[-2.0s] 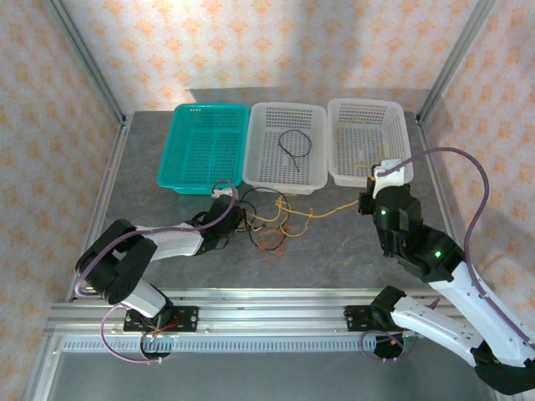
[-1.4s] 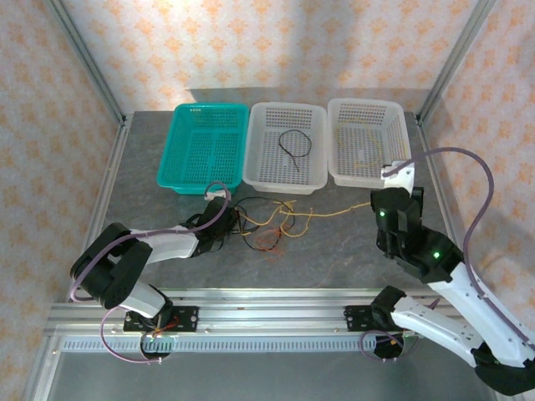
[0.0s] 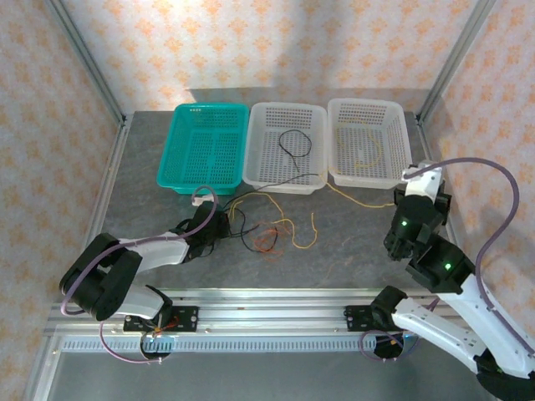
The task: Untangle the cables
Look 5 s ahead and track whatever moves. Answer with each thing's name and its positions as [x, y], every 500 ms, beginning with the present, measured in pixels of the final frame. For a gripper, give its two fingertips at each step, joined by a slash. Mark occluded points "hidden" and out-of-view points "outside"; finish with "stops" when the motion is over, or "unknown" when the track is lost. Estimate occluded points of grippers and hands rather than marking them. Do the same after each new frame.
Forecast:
yellow cable: [361, 197] [393, 151] [329, 142] [343, 138] [352, 139] [354, 142] [356, 144] stops
black cable: [264, 192] [260, 207] [260, 207] [263, 203] [263, 202] [263, 202] [263, 201] [263, 199] [265, 191] [274, 183] [282, 174]
robot's left gripper: [223, 221]/[223, 221] [221, 225]/[221, 225] [228, 214]/[228, 214] [241, 202]/[241, 202] [246, 200]/[247, 200] [246, 201]/[247, 201] [246, 201]/[247, 201] [245, 202]/[245, 202] [247, 191]/[247, 191] [257, 179]/[257, 179] [268, 171]/[268, 171]
robot's right gripper: [435, 175]/[435, 175] [467, 176]/[467, 176] [374, 140]/[374, 140] [375, 106]/[375, 106] [401, 121]/[401, 121] [377, 135]/[377, 135] [367, 152]/[367, 152] [361, 152]/[373, 152] [368, 128]/[394, 132] [334, 157]/[357, 154] [300, 180]/[314, 165]

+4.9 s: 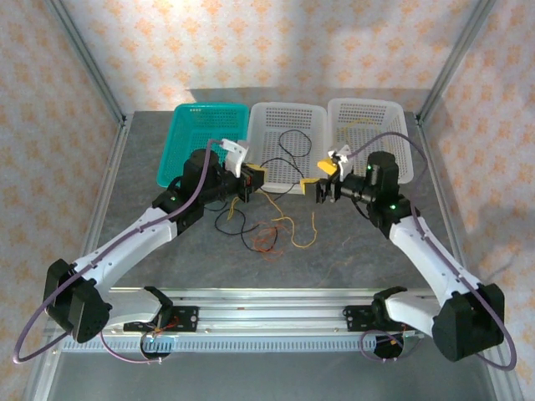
black cable: [281, 175] [285, 172] [288, 170] [306, 135] [293, 115] [278, 145] [279, 150] [280, 155] stops
yellow cable: [256, 205] [256, 205] [256, 205] [256, 205] [256, 205] [256, 205] [256, 205] [256, 205] [256, 205] [263, 205] [264, 193]
short yellow cable: [298, 231] [298, 231] [298, 231] [298, 231] [298, 231] [298, 231] [298, 231] [298, 231] [298, 231] [300, 226] [303, 221]
robot's left gripper: [267, 171]/[267, 171] [270, 172]/[270, 172] [264, 167]/[272, 172] [219, 172]/[248, 170] [218, 156]/[248, 151] [222, 157]/[249, 151] [219, 162]/[244, 157] [220, 195]/[240, 195] [223, 211]/[239, 213] [232, 210]/[235, 210] [235, 205]/[236, 205]
robot's right gripper: [302, 181]/[318, 165] [292, 177]/[298, 169] [306, 167]/[306, 167] [323, 133]/[323, 133] [306, 110]/[306, 110] [292, 137]/[293, 137] [286, 142]/[298, 144] [289, 135]/[305, 137] [296, 161]/[313, 161] [305, 165]/[320, 165] [305, 174]/[323, 175]

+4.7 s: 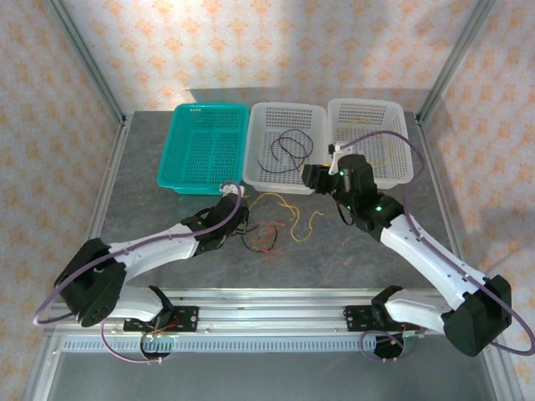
yellow cable: [267, 205] [262, 186] [256, 167] [256, 146] [274, 135] [280, 134] [279, 135] [312, 140] [345, 145] [365, 148] [364, 148]
robot's left gripper: [238, 211]/[238, 211] [235, 198]/[235, 198] [233, 183]/[233, 183] [223, 160]/[223, 160] [256, 146]/[257, 146] [264, 143]/[264, 143] [267, 146]/[267, 146] [252, 147]/[269, 145] [279, 146]/[299, 148] [298, 136]/[322, 139] [310, 140]/[335, 145]
robot's right gripper: [307, 167]/[321, 167] [303, 180]/[323, 179] [319, 174]/[342, 177] [310, 165]/[334, 168] [293, 152]/[307, 150] [286, 144]/[293, 142] [288, 143]/[288, 143] [333, 134]/[333, 134] [381, 145]/[381, 145] [385, 149]/[385, 149] [379, 149]/[387, 153]

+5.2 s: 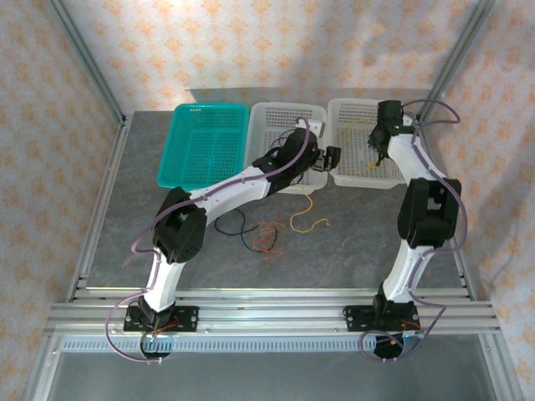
short yellow cable: [307, 216] [307, 216] [307, 216] [307, 216] [307, 216] [307, 216] [307, 216] [311, 215] [328, 213] [338, 207] [357, 179]
robot's left gripper: [310, 144]/[335, 149] [288, 162]/[313, 168] [259, 199]/[284, 200] [256, 211]/[279, 212] [253, 208]/[273, 207] [255, 209]/[275, 207] [256, 210]/[276, 209] [259, 212]/[279, 210] [277, 207]/[299, 207] [298, 187]/[324, 189] [319, 161]/[343, 163]
robot's right gripper: [381, 144]/[387, 148] [361, 151]/[369, 155] [323, 196]/[333, 200] [306, 199]/[323, 206] [301, 201]/[319, 209] [303, 207]/[317, 212] [305, 206]/[312, 209] [312, 205]/[312, 205] [332, 206]/[332, 206] [343, 200]/[343, 200] [363, 170]/[363, 170]

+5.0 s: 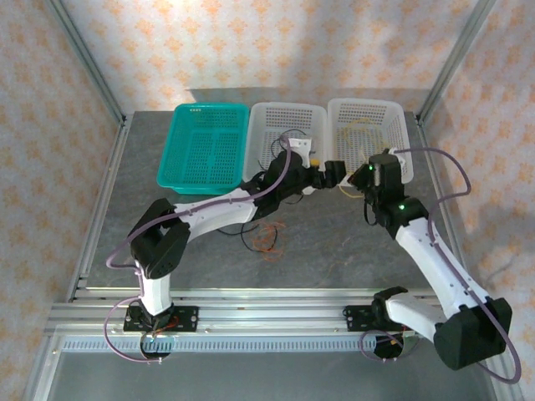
short yellow cable: [357, 179] [364, 165] [368, 156] stops
robot's left gripper: [319, 161]/[343, 163] [331, 142]/[356, 145] [341, 132]/[365, 134] [336, 141]/[359, 141] [327, 148]/[352, 151] [283, 175]/[307, 180] [251, 210]/[276, 212] [240, 229]/[263, 226] stops
robot's right gripper: [363, 171]/[363, 171] [377, 143]/[377, 143] [376, 138]/[376, 138] [369, 137]/[378, 146] [374, 124]/[386, 137] [344, 149]/[358, 158] [315, 205]/[327, 212] [296, 228]/[304, 232] [285, 238]/[292, 241] [283, 241]/[289, 244] [282, 240]/[287, 242]

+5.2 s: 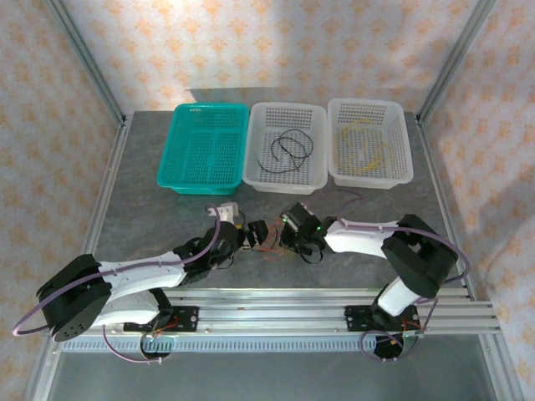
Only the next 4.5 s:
thin orange cable: [269, 241] [271, 236] [273, 232] [275, 227] [279, 221] [282, 206] [287, 189] [295, 181] [292, 180] [285, 177]
thin orange cable: [265, 238] [266, 235] [268, 233] stops
robot's left gripper: [241, 226]/[264, 223] [240, 228]/[264, 225] [244, 230]/[269, 228] [250, 229]/[276, 227] [255, 228]/[280, 227] [255, 228]/[281, 227] [254, 228]/[281, 228] [235, 209]/[261, 206] [223, 163]/[251, 163] [238, 157]/[263, 163]
robot's right gripper: [284, 241]/[287, 242] [285, 231]/[285, 231] [290, 227]/[290, 227] [288, 223]/[288, 223] [290, 215]/[290, 215] [296, 189]/[296, 189] [316, 170]/[316, 170] [325, 164]/[325, 164] [317, 166]/[317, 166] [296, 159]/[296, 159]

